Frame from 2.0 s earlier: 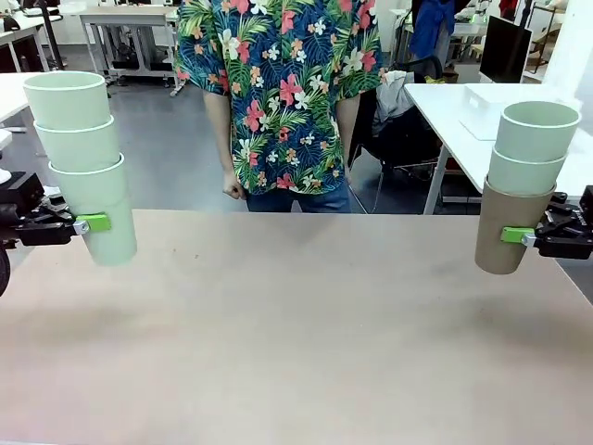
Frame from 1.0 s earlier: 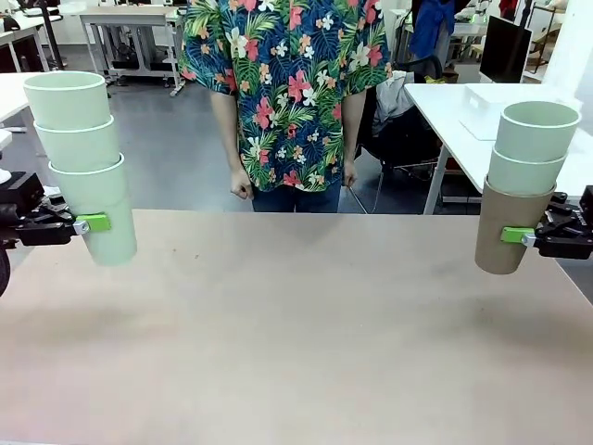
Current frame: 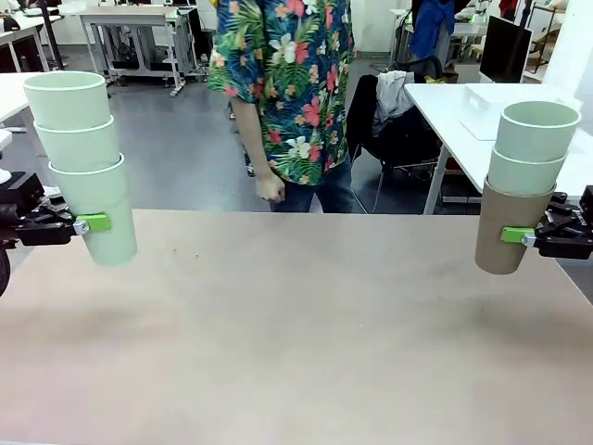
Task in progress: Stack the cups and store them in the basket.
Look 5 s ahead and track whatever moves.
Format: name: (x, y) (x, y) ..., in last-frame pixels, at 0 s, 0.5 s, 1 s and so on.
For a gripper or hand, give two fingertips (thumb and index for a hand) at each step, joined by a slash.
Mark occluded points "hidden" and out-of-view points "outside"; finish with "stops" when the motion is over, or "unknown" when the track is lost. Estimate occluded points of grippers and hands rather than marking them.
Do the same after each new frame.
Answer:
white plastic basket: (515, 110) (515, 110) (515, 110) (515, 110) (515, 110) (499, 111) (481, 108) (481, 108) (472, 96) (462, 87) (444, 98)
hand on the left: (283, 198)/(277, 200) (326, 190)/(321, 194) (381, 168)/(375, 172) (418, 152)/(411, 159) (500, 106)/(498, 117) (453, 95)/(447, 103) (490, 95)/(492, 106) (505, 102)/(498, 112) (496, 88)/(490, 99) (484, 77)/(480, 90) (451, 87)/(446, 101)
hand on the right: outside outside outside outside (459, 82)/(467, 85) (450, 82)/(461, 83) (451, 76)/(461, 77) (464, 76)/(473, 77) (462, 63)/(461, 68) (461, 53)/(452, 63) (462, 64)/(455, 74)

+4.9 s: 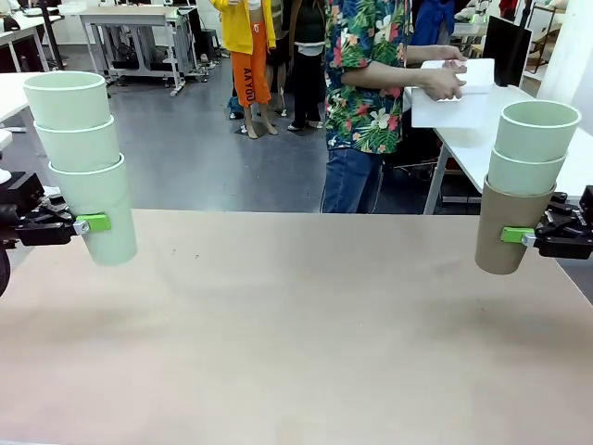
white plastic basket: (451, 93) (417, 117) (383, 142) (351, 152) (335, 161) (323, 170) (309, 197) (308, 219) (312, 218) stops
hand on the left: (465, 83)/(460, 96) (395, 103)/(391, 117) (324, 124)/(321, 139) (278, 128)/(281, 139) (254, 132)/(260, 143) (233, 137)/(242, 148) (199, 158)/(210, 177) (196, 188)/(208, 207) (197, 186)/(209, 206) (200, 190)/(212, 210) (198, 184)/(209, 205)
hand on the right: (465, 59)/(459, 70) (452, 82)/(442, 93) (438, 104)/(426, 116) (415, 124)/(408, 135) (411, 132)/(404, 146) (412, 138)/(403, 154) (420, 161)/(409, 181) (415, 185)/(404, 201) (420, 183)/(408, 199) (423, 184)/(412, 200) (424, 192)/(412, 207)

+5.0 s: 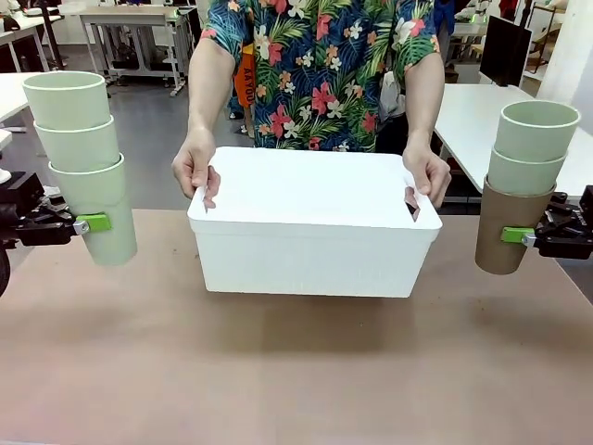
stack of green and brown cups: (522, 184) (522, 182) (522, 180) (504, 109) (421, 97) (345, 135) (326, 174) (330, 205) (340, 219) (343, 221) (333, 226)
white plastic basket: (313, 222) (313, 226) (310, 230) (304, 229) (302, 230) (306, 229) (305, 225) (308, 222) (314, 222) stops
hand on the left: (198, 184)/(209, 205) (206, 176)/(213, 199) (212, 167)/(214, 192) (206, 166)/(208, 192) (205, 169)/(208, 195) (208, 170)/(210, 196) (209, 166)/(211, 192) (213, 163)/(215, 189) (217, 164)/(220, 190) (219, 166)/(221, 193) (219, 168)/(222, 194)
hand on the right: (424, 192)/(412, 207) (428, 216)/(412, 231) (427, 237)/(408, 248) (421, 238)/(402, 248) (419, 241)/(400, 250) (422, 240)/(404, 249) (421, 236)/(404, 246) (423, 233)/(406, 243) (430, 234)/(413, 243) stops
robot's right gripper: (493, 206)/(501, 231) (493, 206)/(501, 231) (493, 202)/(501, 225) (479, 140)/(484, 156) (415, 127)/(413, 149) (348, 166)/(340, 194) (342, 195)/(334, 223) (344, 215)/(338, 246) (364, 229)/(359, 263) (363, 231)/(359, 265) (356, 234)/(352, 267)

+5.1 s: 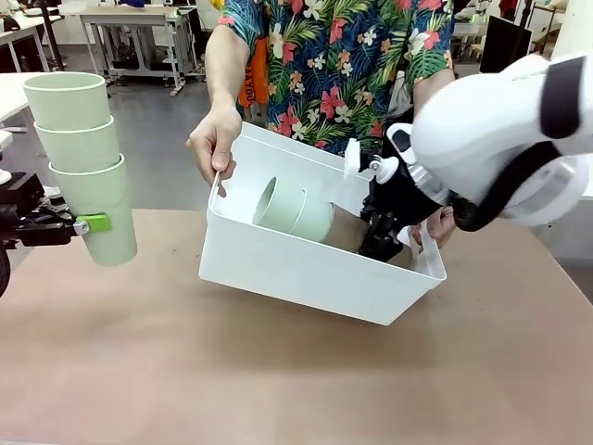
stack of green cups: (86, 165) (86, 165) (86, 165) (86, 165) (86, 165) (86, 165) (86, 165) (86, 165) (86, 165) (86, 165) (86, 142)
stack of green and brown cups: (331, 227) (318, 235) (327, 249) (322, 265) (322, 259) (322, 253) (322, 248) (320, 250) (318, 248) (301, 255) (292, 259)
white plastic basket: (317, 224) (316, 224) (313, 224) (309, 228) (310, 225) (312, 221) (314, 218) (312, 219) (314, 217) (319, 215) (323, 214)
hand on the left: (220, 169)/(222, 195) (219, 171)/(221, 196) (215, 175)/(219, 199) (211, 183)/(215, 206) (207, 183)/(213, 206) (203, 184)/(211, 206) (198, 184)/(209, 207) (195, 186)/(207, 209) (190, 198)/(205, 220) (191, 217)/(209, 236) (197, 226)/(215, 243)
hand on the right: (435, 235)/(417, 243) (433, 235)/(416, 244) (429, 239)/(410, 246) (421, 241)/(405, 248) (425, 226)/(410, 235) (429, 211)/(414, 221) (433, 197)/(419, 208) (431, 199)/(417, 210) (430, 180)/(419, 194) (426, 160)/(419, 176) (425, 152)/(419, 169)
robot's right gripper: (350, 235)/(347, 267) (335, 244)/(331, 274) (340, 245)/(336, 279) (350, 216)/(344, 247) (408, 154)/(399, 177) (518, 118)/(511, 138) (536, 127)/(537, 151) (545, 123)/(542, 146) stops

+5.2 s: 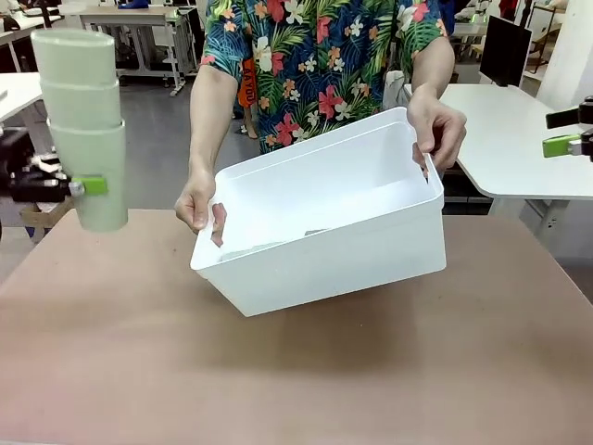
stack of green cups: (86, 126) (154, 75) (245, 74) (291, 102) (304, 131) (309, 159) (314, 188) (312, 204) (305, 217) stops
hand on the right: (426, 150)/(420, 167) (425, 150)/(419, 166) (427, 154)/(420, 170) (426, 161)/(419, 175) (426, 163)/(419, 177) (426, 164)/(419, 177) (426, 165)/(419, 178) (424, 169)/(417, 180) (421, 173)/(413, 184) (422, 168)/(416, 181) (425, 165)/(418, 177)
robot's left gripper: (107, 186)/(121, 163) (160, 129)/(168, 109) (238, 136)/(243, 111) (275, 163)/(278, 138) (293, 184)/(294, 157) (295, 205)/(293, 178) (294, 226)/(291, 199) (298, 236)/(295, 209) (303, 233)/(299, 202) (298, 213)/(293, 183) (256, 150)/(258, 124)

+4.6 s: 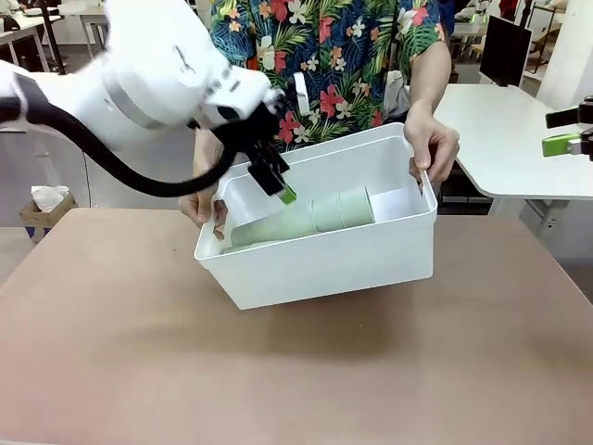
stack of green cups: (305, 222) (306, 220) (302, 217) (297, 208) (296, 200) (298, 196) (303, 179) (310, 160) (314, 145) (316, 133) (337, 131)
stack of green and brown cups: (294, 257) (295, 254) (292, 249) (289, 237) (288, 228) (290, 223) (295, 204) (303, 180) (308, 164) (311, 150) (336, 148)
white plastic basket: (321, 216) (322, 213) (321, 211) (319, 206) (319, 200) (321, 196) (325, 178) (322, 159) (319, 146) (319, 134) (343, 133)
hand on the left: (203, 221)/(220, 237) (204, 217)/(221, 235) (201, 206)/(217, 225) (198, 182)/(212, 204) (198, 164)/(210, 189) (200, 158)/(212, 184) (209, 138)/(220, 163) (223, 122)/(232, 140) (233, 113)/(240, 126) (238, 104)/(245, 115) (271, 111)/(273, 126)
hand on the right: (423, 167)/(416, 180) (425, 164)/(418, 176) (427, 167)/(419, 179) (435, 172)/(423, 183) (440, 171)/(425, 182) (442, 164)/(427, 177) (438, 143)/(424, 161) (421, 126)/(410, 146) (405, 116)/(395, 134) (395, 106)/(385, 121) (408, 99)/(398, 116)
robot's left gripper: (293, 204)/(289, 174) (236, 133)/(241, 110) (80, 83)/(103, 64) (35, 81)/(63, 63) stops

